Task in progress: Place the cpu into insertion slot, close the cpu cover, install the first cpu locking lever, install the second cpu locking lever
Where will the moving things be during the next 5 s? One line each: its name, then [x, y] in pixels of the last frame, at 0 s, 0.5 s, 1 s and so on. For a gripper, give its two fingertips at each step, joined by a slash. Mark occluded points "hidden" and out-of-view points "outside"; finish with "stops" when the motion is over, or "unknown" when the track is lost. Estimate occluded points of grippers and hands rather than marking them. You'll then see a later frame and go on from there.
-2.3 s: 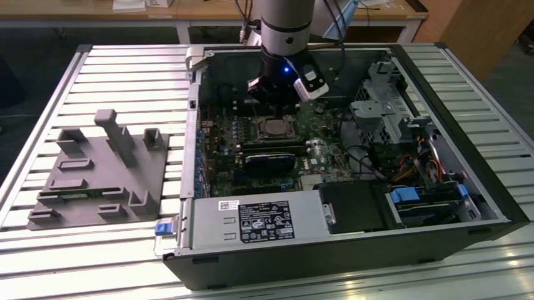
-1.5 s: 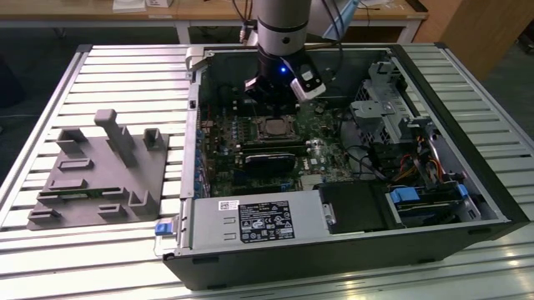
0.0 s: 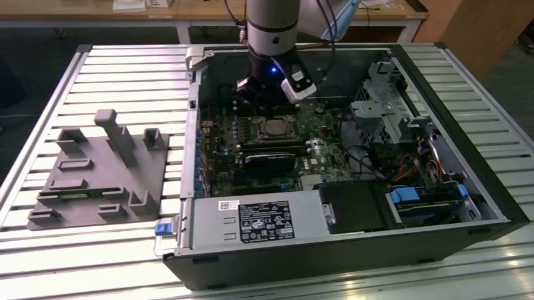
gripper: [269, 120]/[269, 120] [264, 120]/[264, 120] [259, 121]/[259, 121] [254, 121]/[254, 121] [250, 121]/[250, 121] [248, 118]/[247, 118] [246, 113]/[246, 113] [246, 109]/[246, 109] [246, 108]/[245, 108] stops

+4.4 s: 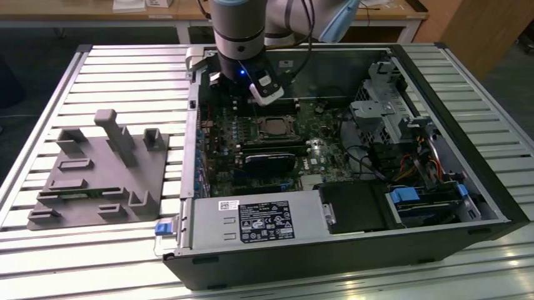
metal cpu locking lever: [255, 109] [256, 108] [257, 108] [261, 107] [270, 111] stops
gripper: [246, 108]/[246, 108] [249, 108]/[249, 108] [253, 108]/[253, 108] [259, 107]/[259, 107] [265, 107]/[265, 107] [270, 107]/[270, 107] stops

